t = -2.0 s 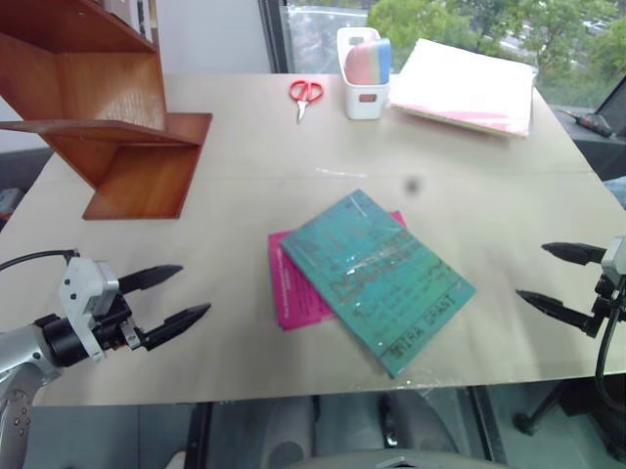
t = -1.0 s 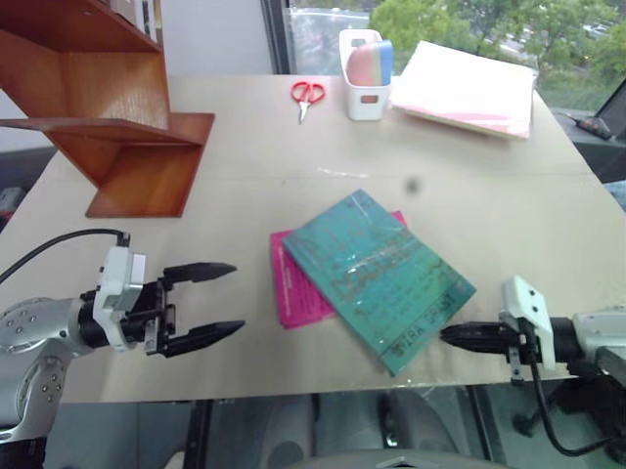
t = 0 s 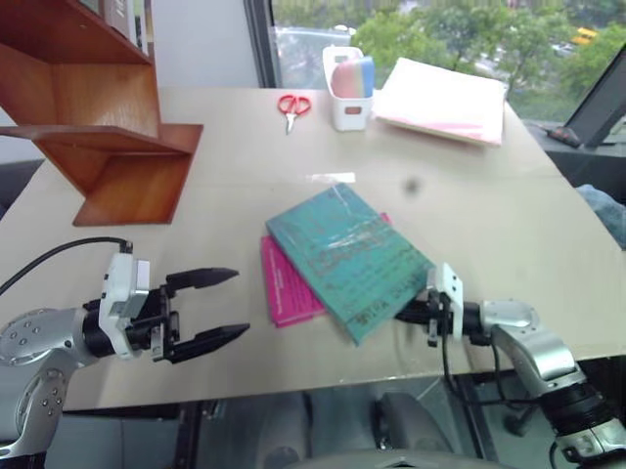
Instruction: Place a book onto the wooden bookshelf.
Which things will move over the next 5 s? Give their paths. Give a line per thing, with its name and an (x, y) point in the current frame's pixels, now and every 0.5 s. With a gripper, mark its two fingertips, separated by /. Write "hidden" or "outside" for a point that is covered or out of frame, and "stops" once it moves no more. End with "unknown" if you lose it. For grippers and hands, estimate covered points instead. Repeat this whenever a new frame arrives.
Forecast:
teal book: (349, 255) (346, 255) (357, 259) (352, 256) (343, 253) (343, 250) (319, 241) (309, 229) (306, 208) (304, 195) (302, 195)
pink book: (334, 269) (329, 272) (338, 274) (334, 274) (333, 274) (333, 273) (318, 268) (311, 258) (310, 238) (309, 227) (308, 227)
left gripper: (239, 273)/(250, 325) (236, 265)/(248, 317) (233, 256)/(249, 306) (231, 258)/(248, 307) (229, 259)/(247, 306) (231, 265)/(250, 312) (234, 273)/(249, 323) (231, 275)/(246, 324) (225, 270)/(244, 316) (217, 255)/(242, 292) (211, 235)/(243, 259)
right gripper: (393, 310)/(393, 316) (391, 306)/(391, 312) (411, 323)/(411, 329) (393, 323)/(394, 329) (363, 299)/(363, 306) (386, 319)/(387, 326) (357, 309)/(357, 316) (342, 296)/(342, 301) (337, 273)/(337, 277) (341, 257)/(341, 261) (353, 166)/(351, 173)

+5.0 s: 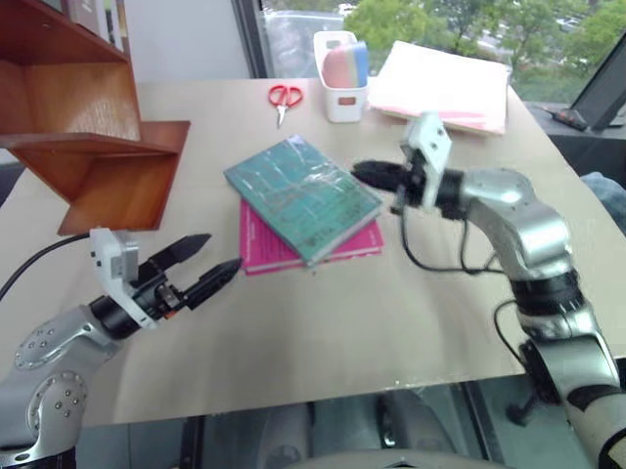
teal book: (302, 195) (298, 196) (279, 209) (266, 215) (253, 221) (251, 223) (254, 221) (256, 219) (260, 219) (270, 218) (279, 221)
pink book: (308, 227) (304, 229) (291, 237) (283, 242) (279, 244) (279, 244) (279, 244) (279, 244) (282, 244) (292, 245) (303, 249)
left gripper: (211, 235)/(243, 259) (211, 242)/(244, 264) (198, 253)/(232, 273) (194, 255)/(228, 276) (185, 257)/(219, 279) (197, 272)/(222, 290) (222, 292)/(231, 303) (247, 313)/(241, 317) (196, 233)/(187, 248) (217, 205)/(207, 227) (240, 212)/(230, 232)
right gripper: (353, 166)/(351, 173) (355, 174)/(355, 179) (332, 188)/(333, 193) (328, 182)/(328, 186) (310, 199)/(310, 203) (321, 210)/(319, 223) (345, 212)/(339, 242) (369, 215)/(360, 260) (365, 210)/(357, 255) (360, 208)/(349, 254) (360, 205)/(348, 251)

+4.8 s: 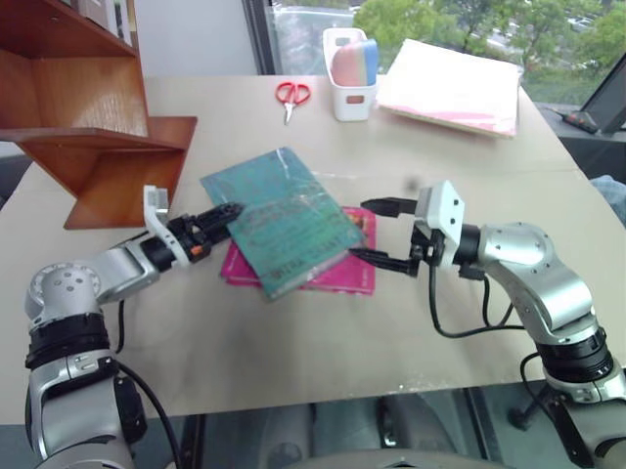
teal book: (280, 217) (278, 226) (282, 227) (288, 222) (285, 212) (288, 144) (233, 94) (137, 79) (92, 87) (85, 106) (86, 111)
left gripper: (244, 205)/(233, 228) (235, 222)/(227, 240) (236, 224)/(229, 241) (239, 219)/(234, 233) (234, 210)/(229, 222) (239, 145)/(233, 158) (174, 95)/(169, 109) (55, 77)/(55, 93) (19, 84)/(22, 100) (21, 80)/(43, 128) (30, 71)/(76, 143)
right gripper: (360, 204)/(348, 250) (361, 207)/(348, 252) (362, 209)/(348, 254) (362, 212)/(349, 256) (364, 214)/(350, 258) (402, 158)/(381, 205) (433, 112)/(408, 161) (442, 97)/(420, 148) (430, 94)/(410, 151) (416, 103)/(398, 162) (414, 111)/(397, 167)

